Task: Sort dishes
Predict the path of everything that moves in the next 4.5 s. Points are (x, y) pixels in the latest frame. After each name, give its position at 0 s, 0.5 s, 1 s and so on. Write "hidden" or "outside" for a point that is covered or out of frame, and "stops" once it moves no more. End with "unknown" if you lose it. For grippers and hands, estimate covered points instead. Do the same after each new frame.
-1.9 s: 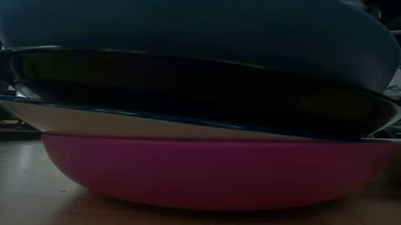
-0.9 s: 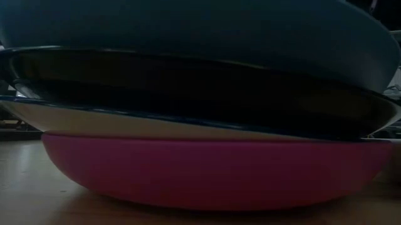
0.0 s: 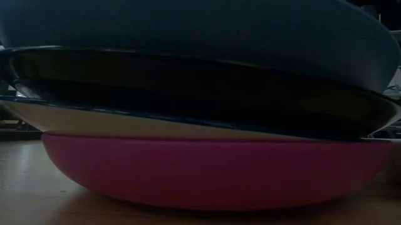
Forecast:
pink plate: (218, 170) (218, 170) (218, 170) (218, 170) (218, 170) (218, 170) (218, 170) (218, 170) (196, 170) (158, 168)
cream plate with blue rim: (191, 128) (191, 128) (191, 128) (191, 128) (191, 128) (191, 128) (191, 128) (191, 128) (168, 131) (130, 135)
black plate: (200, 93) (200, 93) (200, 93) (200, 93) (200, 93) (200, 93) (200, 93) (200, 93) (178, 98) (142, 106)
blue plate: (202, 38) (202, 38) (202, 38) (202, 38) (202, 38) (202, 38) (202, 38) (202, 38) (178, 42) (141, 52)
white dish: (397, 162) (397, 162) (397, 162) (397, 162) (397, 162) (397, 162) (397, 162) (397, 162) (391, 162) (380, 156)

